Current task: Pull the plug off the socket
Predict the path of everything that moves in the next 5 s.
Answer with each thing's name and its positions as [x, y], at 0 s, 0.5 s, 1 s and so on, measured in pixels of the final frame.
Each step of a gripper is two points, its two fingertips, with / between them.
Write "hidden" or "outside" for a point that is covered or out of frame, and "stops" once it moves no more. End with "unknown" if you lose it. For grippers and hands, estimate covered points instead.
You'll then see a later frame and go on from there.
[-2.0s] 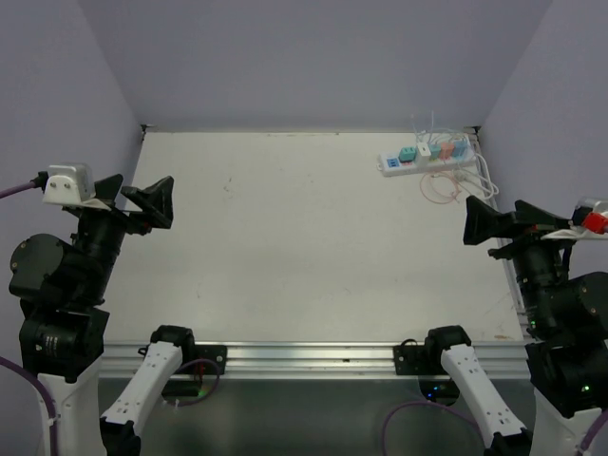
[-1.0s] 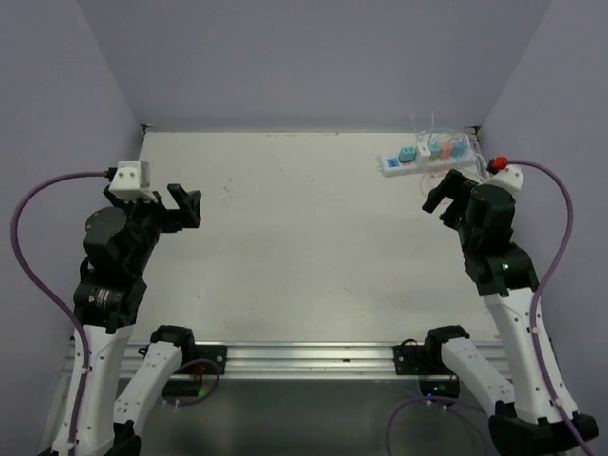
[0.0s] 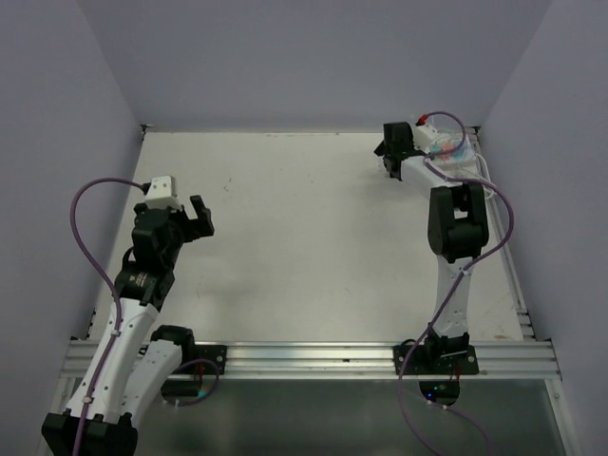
white power strip: [427, 161] [429, 164] [430, 168] [431, 173] [432, 180] [432, 181] [428, 182] [380, 201] [304, 239] [275, 260] [274, 261]
teal charger plug with cable: [434, 151] [435, 155] [436, 160] [437, 163] hidden hidden hidden hidden [303, 223] [272, 246] [271, 247]
orange charger plug: [447, 150] [446, 152] [445, 154] [444, 157] [444, 162] [444, 162] hidden hidden [296, 213] [263, 235] [261, 236]
blue charger plug: [459, 149] [457, 149] [456, 149] [453, 149] [450, 151] [450, 151] [443, 151] [382, 166] [289, 202] [253, 225] [252, 226]
coiled orange cable: hidden hidden hidden hidden hidden hidden hidden [427, 180] [358, 185] [312, 203] [312, 203]
coiled light blue cable: [443, 136] [443, 136] [443, 137] [442, 137] [440, 137] [439, 137] [435, 137] [407, 139] [346, 151] [297, 163] [297, 164]
robot's left gripper: [173, 214]/[208, 210] [174, 215]/[209, 210] [174, 215]/[209, 210] [173, 214]/[208, 209] [172, 214]/[208, 209] [172, 214]/[207, 209] [173, 214]/[208, 209] [175, 215]/[210, 211] [180, 218]/[215, 214] [186, 222]/[218, 215] [198, 236]/[227, 227]
robot's right gripper: [388, 153]/[410, 171] [386, 145]/[407, 163] [394, 153]/[412, 171] [404, 171]/[424, 188] [404, 185]/[428, 200] [405, 191]/[429, 206] [405, 197]/[427, 210] [374, 217]/[401, 222] [304, 272]/[329, 261] [282, 294]/[309, 277] [278, 280]/[304, 263]

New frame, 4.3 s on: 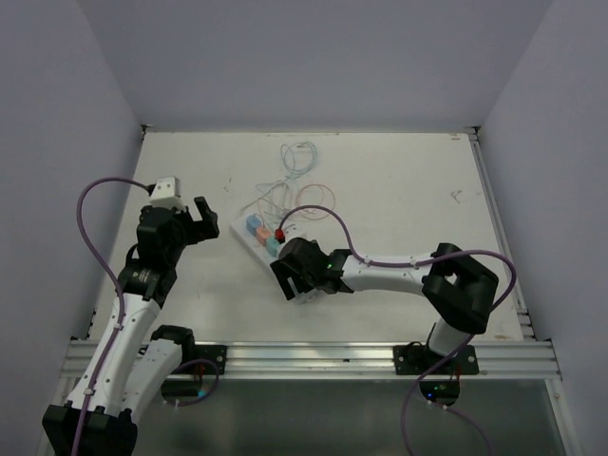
robot's left gripper: [182, 219]/[215, 214] [193, 231]/[223, 222] [205, 249]/[232, 238] [215, 267]/[240, 255] [220, 270]/[244, 257] [224, 273]/[245, 259] [232, 278]/[251, 263] [249, 283]/[268, 269] [260, 280]/[272, 271] stops
robot's right gripper: [286, 288]/[310, 274] [278, 283]/[305, 265] [283, 282]/[304, 267] [283, 284]/[303, 270] [284, 298]/[309, 279] [287, 302]/[311, 285] [285, 302]/[309, 288] [276, 302]/[301, 292] [273, 301]/[297, 293] [272, 300]/[296, 293] [272, 282]/[296, 276]

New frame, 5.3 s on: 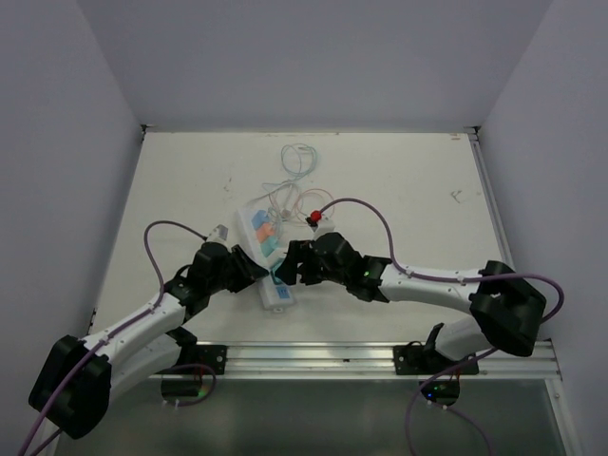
teal plug adapter: [280, 273] [280, 273] [281, 272] [298, 261] [335, 240] [368, 223] stops
robot's right gripper: [276, 273]/[296, 270] [272, 274]/[287, 272] [276, 273]/[283, 273] [290, 262]/[298, 262] [352, 227]/[358, 230] [359, 217]/[364, 222] [364, 210]/[384, 225] [320, 234]/[344, 238] [275, 259]/[299, 258] [264, 257]/[290, 256] [269, 259]/[284, 258]

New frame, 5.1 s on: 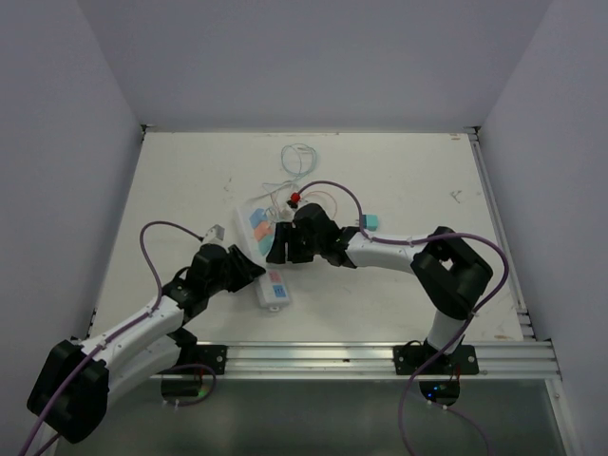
white charger plug: [279, 255] [281, 259] [284, 255] [320, 244] [367, 243] [371, 243] [381, 248] hidden hidden hidden [373, 240]
robot's right gripper: [269, 259]/[284, 258] [271, 264]/[286, 262] [278, 256]/[292, 256] [306, 243]/[321, 246] [361, 240]/[374, 249] [363, 236]/[383, 252] [372, 240]/[390, 253] [378, 241]/[393, 249] [368, 252]/[385, 255] [353, 255]/[373, 255] [358, 251]/[378, 251]

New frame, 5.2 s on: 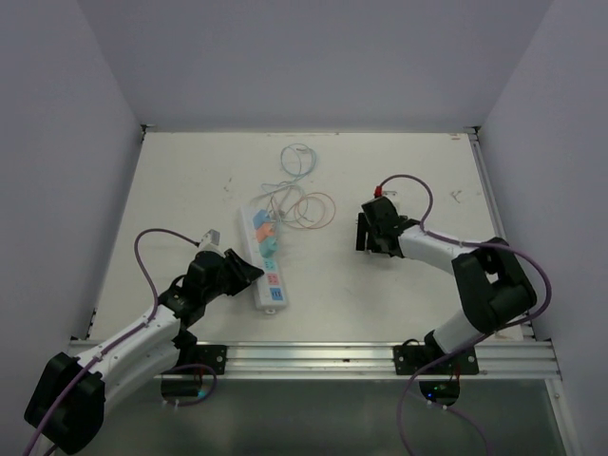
white power strip: [262, 257] [263, 257] [264, 257] [264, 257] [265, 259] [268, 265] [267, 266] [268, 270] [268, 272] [263, 270] [261, 270]
teal charger plug with cable: [268, 246] [269, 246] [270, 246] [270, 246] [271, 247] [272, 253] [272, 254] [272, 258] [274, 260] [277, 249] [324, 239]
orange charger plug: [265, 232] [266, 232] [266, 232] [266, 232] [266, 234] [267, 239] [267, 240] [268, 244] [269, 246] [262, 245] [261, 245]
blue charger plug: [261, 219] [262, 219] [263, 219] [263, 219] [263, 221] [262, 227] [262, 228] [264, 231] [265, 233] [257, 232] [256, 232]
robot's right gripper: [363, 244]/[389, 246] [322, 233]/[349, 235] [276, 249]/[298, 249] [266, 248]/[281, 248] [267, 249]/[274, 249] [269, 255]/[275, 255] [268, 257]/[275, 256] [270, 259]/[277, 259] [272, 260]/[279, 260] [274, 248]/[281, 248] [330, 234]/[336, 236]

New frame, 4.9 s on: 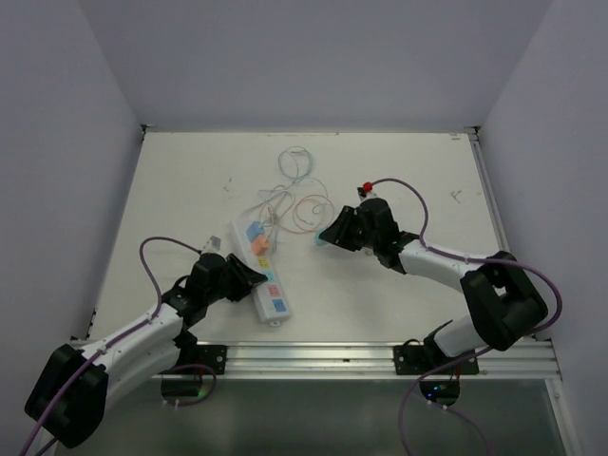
teal charger plug with cable: [323, 238] [335, 243] [338, 245] [338, 245] hidden hidden hidden hidden hidden hidden hidden
robot's right gripper: [321, 236]/[328, 238] [335, 238]/[342, 241] [338, 227]/[360, 235] [287, 239]/[308, 240] [259, 251]/[277, 251] [255, 251]/[272, 251] [260, 248]/[267, 248] [261, 250]/[268, 251] [260, 256]/[268, 256] [262, 260]/[269, 260] [265, 256]/[272, 256]

